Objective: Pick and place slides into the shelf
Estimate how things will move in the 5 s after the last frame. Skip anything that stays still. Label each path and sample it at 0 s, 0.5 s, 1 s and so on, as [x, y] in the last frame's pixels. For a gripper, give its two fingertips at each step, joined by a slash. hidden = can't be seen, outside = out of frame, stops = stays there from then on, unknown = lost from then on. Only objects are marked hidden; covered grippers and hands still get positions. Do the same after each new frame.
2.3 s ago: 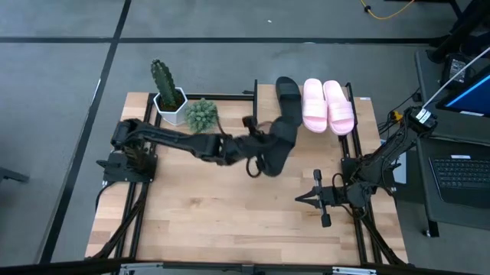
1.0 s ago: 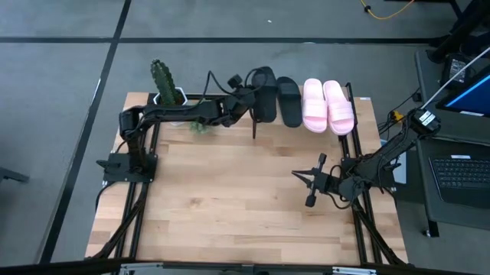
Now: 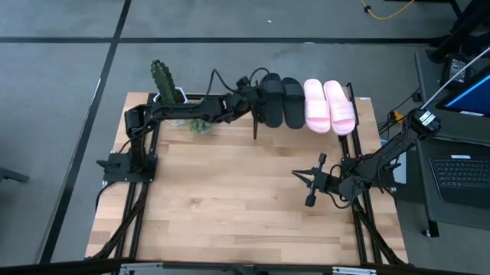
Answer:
robot's left gripper: [267, 94]/[267, 94] [266, 97]/[266, 97] [265, 96]/[267, 99] [265, 92]/[268, 97] [269, 100]/[270, 103] [255, 115]/[255, 115] [247, 135]/[247, 135] [225, 146]/[225, 146] [199, 145]/[199, 145] [197, 150]/[197, 150] [198, 154]/[198, 154]
robot's right gripper: [292, 173]/[292, 172] [292, 173]/[292, 172] [292, 173]/[292, 172] [292, 173]/[292, 172] [292, 173]/[292, 172] [291, 173]/[291, 173] [297, 176]/[297, 176] [304, 179]/[303, 179] [316, 165]/[316, 165] [316, 165]/[316, 165] [314, 168]/[314, 168]

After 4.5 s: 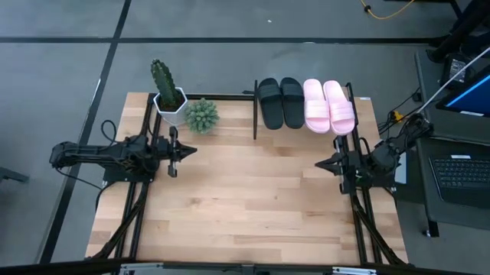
robot's right gripper: [316, 165]/[316, 165] [314, 168]/[314, 168] [316, 166]/[316, 166] [313, 170]/[313, 170] [314, 176]/[314, 176] [310, 166]/[310, 166] [312, 170]/[311, 169] [312, 171]/[311, 169] stops

